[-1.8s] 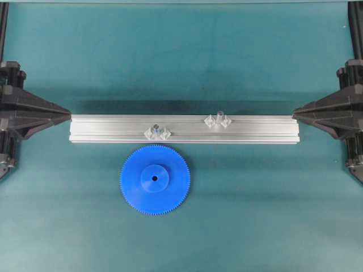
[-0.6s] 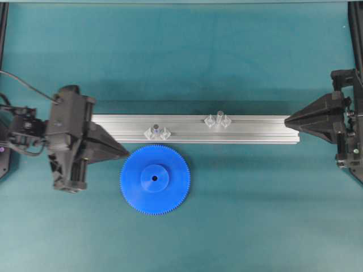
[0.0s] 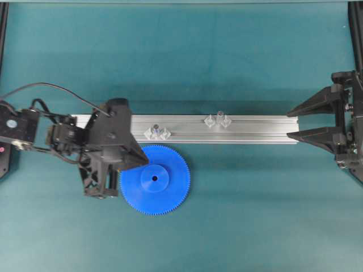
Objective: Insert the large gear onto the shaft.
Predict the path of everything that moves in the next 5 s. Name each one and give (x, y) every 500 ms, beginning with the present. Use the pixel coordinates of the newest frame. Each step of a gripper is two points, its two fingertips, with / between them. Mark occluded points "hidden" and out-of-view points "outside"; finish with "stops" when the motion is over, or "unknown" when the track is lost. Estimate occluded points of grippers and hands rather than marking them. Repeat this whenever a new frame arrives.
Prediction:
left gripper: (149, 160)/(149, 163) (157, 158)/(155, 191) (157, 161)/(154, 196) (158, 160)/(155, 194) (158, 160)/(155, 194) (158, 160)/(155, 193) (160, 162)/(157, 194) (159, 162)/(156, 194) (159, 164)/(155, 195) (158, 166)/(153, 195) (158, 167)/(153, 194)
right gripper: (286, 114)/(286, 135) (287, 114)/(288, 138) (290, 113)/(290, 138) (293, 113)/(293, 139) (294, 114)/(294, 139) (296, 114)/(296, 139) stops

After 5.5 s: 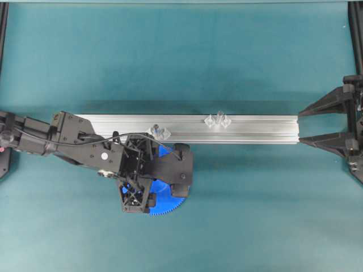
large blue gear: (155, 180) (156, 180) (157, 181) (159, 182) (169, 163) (189, 134) (214, 118) (219, 116) (224, 113) stops
left gripper: (158, 168)/(153, 193) (159, 168)/(153, 193) (159, 169)/(154, 194) (162, 169)/(156, 194) (172, 150)/(164, 176) (193, 120)/(184, 147) (218, 103)/(209, 131) (222, 101)/(215, 128) (227, 98)/(221, 125) (229, 98)/(223, 124) (227, 97)/(223, 123)

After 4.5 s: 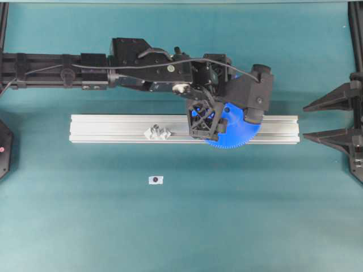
large blue gear: (226, 112) (225, 112) (225, 113) (225, 120) (225, 121) (225, 118) (223, 116) (222, 113) stops
left gripper: (229, 98)/(223, 124) (227, 97)/(223, 123) (226, 98)/(223, 124) (226, 105)/(223, 131) (226, 107)/(223, 133) (225, 103)/(223, 130) (224, 101)/(221, 128) stops

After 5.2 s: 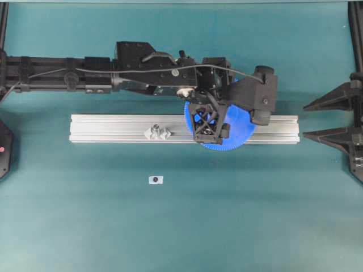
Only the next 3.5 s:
left gripper: (226, 100)/(221, 128) (225, 100)/(219, 128) (224, 97)/(219, 126) (221, 91)/(218, 121) (215, 75)/(213, 106) (192, 69)/(193, 104) (176, 76)/(178, 110) (171, 85)/(172, 119)

